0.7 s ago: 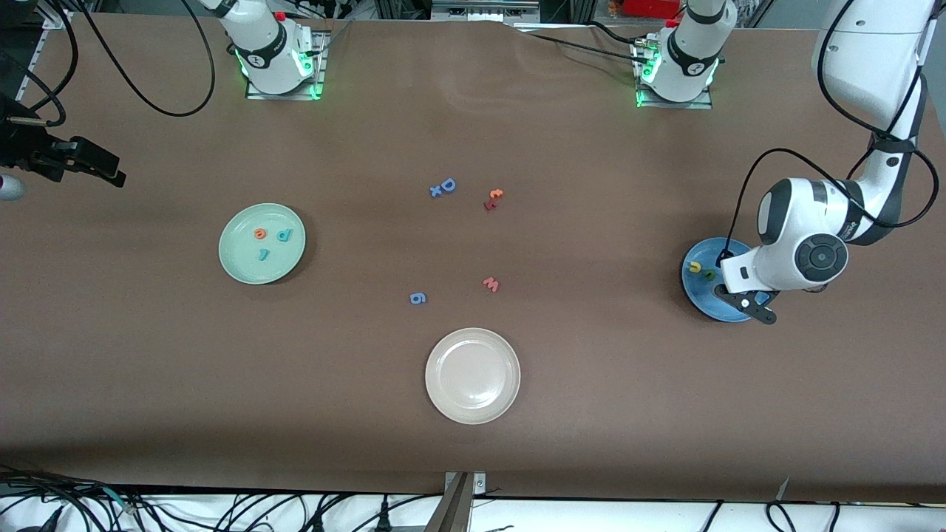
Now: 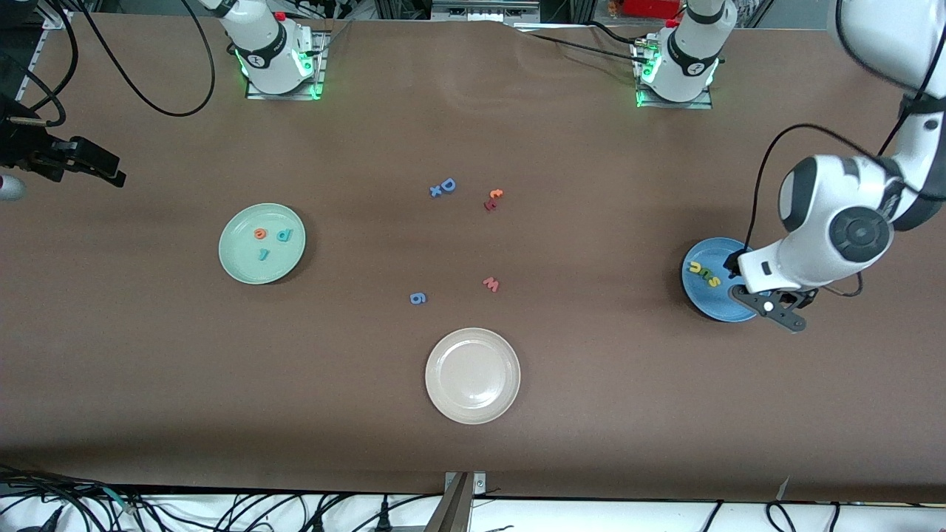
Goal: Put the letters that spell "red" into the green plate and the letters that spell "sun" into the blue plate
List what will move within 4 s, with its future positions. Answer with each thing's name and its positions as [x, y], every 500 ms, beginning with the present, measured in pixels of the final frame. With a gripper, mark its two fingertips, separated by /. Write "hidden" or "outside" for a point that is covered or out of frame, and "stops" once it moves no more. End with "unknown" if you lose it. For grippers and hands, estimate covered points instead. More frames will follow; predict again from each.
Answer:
robot's left gripper: [732, 274]/[772, 296] [762, 252]/[814, 278] [774, 233]/[834, 257] [789, 219]/[853, 238] [794, 217]/[860, 234] [790, 217]/[854, 225] [788, 216]/[849, 218] stops

